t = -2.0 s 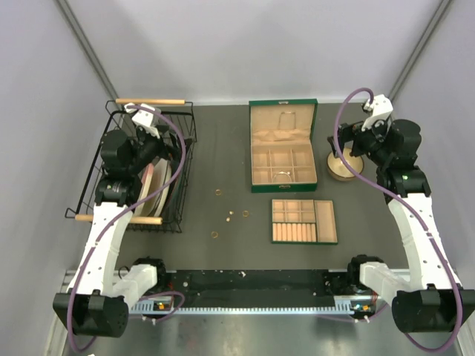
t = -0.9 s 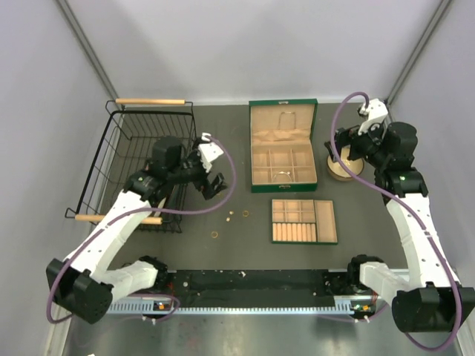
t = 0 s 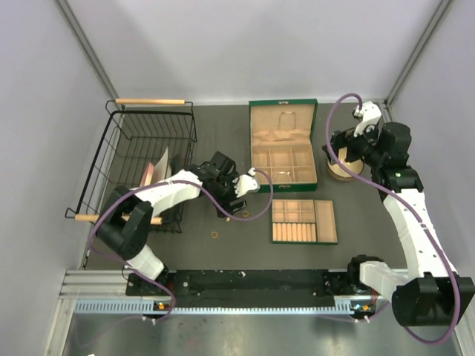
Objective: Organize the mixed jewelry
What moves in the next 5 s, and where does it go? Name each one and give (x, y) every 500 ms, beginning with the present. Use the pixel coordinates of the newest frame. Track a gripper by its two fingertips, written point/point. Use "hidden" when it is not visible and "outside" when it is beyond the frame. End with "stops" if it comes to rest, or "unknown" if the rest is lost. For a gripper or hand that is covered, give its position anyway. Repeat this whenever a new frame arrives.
robot's left gripper: (228, 197)/(232, 215) (230, 201)/(234, 218) (231, 205)/(233, 215) (232, 211)/(232, 211) (241, 207)/(241, 207) (277, 206)/(277, 206) (280, 213)/(280, 213) (282, 211)/(282, 211) (281, 205)/(281, 205) (280, 205)/(280, 206) (278, 203)/(278, 210)

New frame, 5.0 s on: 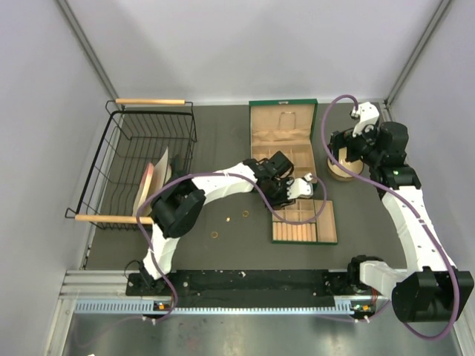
robot's left gripper: (278, 202)/(279, 209) (278, 192)/(279, 199) (244, 195)/(245, 201) (232, 205)/(234, 212) (227, 214)/(231, 220) (226, 216)/(230, 222) (226, 217)/(228, 219) (228, 217)/(228, 218) (247, 209)/(247, 209) (271, 216)/(271, 216) (276, 218)/(276, 218)

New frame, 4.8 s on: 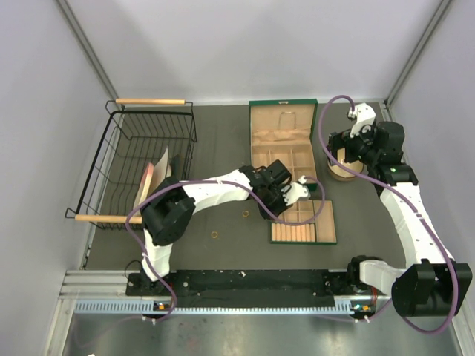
robot's left gripper: (274, 220)/(274, 220) (276, 219)/(276, 220) (276, 218)/(276, 219) (276, 217)/(277, 220) (274, 208)/(275, 211) (240, 206)/(239, 211) (241, 210)/(239, 216) (245, 211)/(242, 216) (246, 212)/(244, 217) (247, 214)/(245, 218) (245, 216)/(245, 217)

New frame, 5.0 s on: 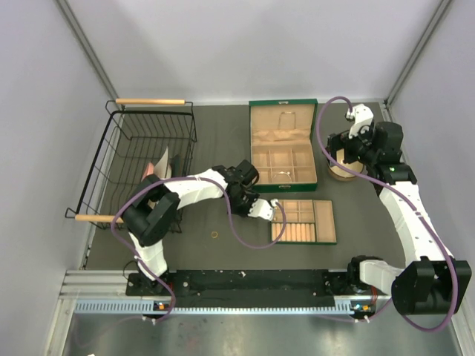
robot's left gripper: (245, 216)/(245, 217) (250, 216)/(250, 216) (263, 204)/(263, 204) (269, 202)/(269, 202) (267, 199)/(267, 199) (269, 200)/(269, 200) (268, 199)/(268, 199) (268, 200)/(268, 200) (265, 191)/(265, 205) (252, 156)/(259, 169) (268, 153)/(271, 162)
robot's right gripper: (324, 150)/(348, 140) (321, 152)/(344, 141) (294, 171)/(306, 161) (279, 185)/(284, 180) (272, 193)/(276, 189) (269, 192)/(272, 190) (268, 193)/(270, 192) (268, 194)/(268, 194) (269, 188)/(269, 188) (274, 165)/(274, 165) (273, 144)/(273, 144)

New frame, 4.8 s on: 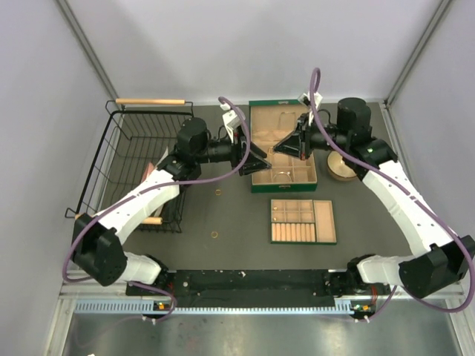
robot's left gripper: (267, 155)/(271, 165) (268, 148)/(270, 155) (268, 148)/(269, 151) (270, 151)/(270, 152) (268, 156)/(268, 156) (274, 181)/(274, 181) (281, 209)/(281, 209) (284, 213)/(284, 213) (305, 216)/(305, 216) (313, 220)/(313, 220) (315, 219)/(315, 219)
robot's right gripper: (274, 148)/(274, 148) (271, 142)/(271, 142) (271, 143)/(271, 143) (271, 147)/(271, 147) (276, 148)/(279, 144) (318, 130)/(326, 128) (331, 153)/(339, 152) (337, 160)/(344, 159) (338, 160)/(345, 158) (337, 163)/(344, 161) (337, 164)/(344, 162)

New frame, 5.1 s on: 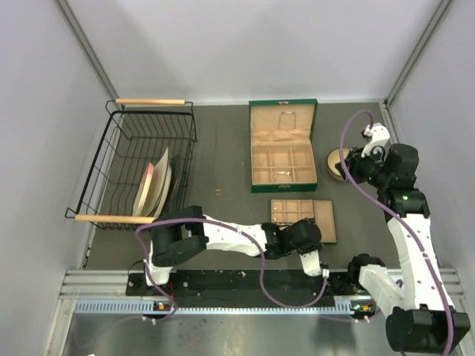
robot's left gripper: (312, 221)/(312, 221) (299, 227)/(299, 227) (280, 229)/(280, 229) (288, 228)/(288, 228) (290, 226)/(290, 226) (290, 226)/(290, 226) (286, 228)/(286, 228) stops

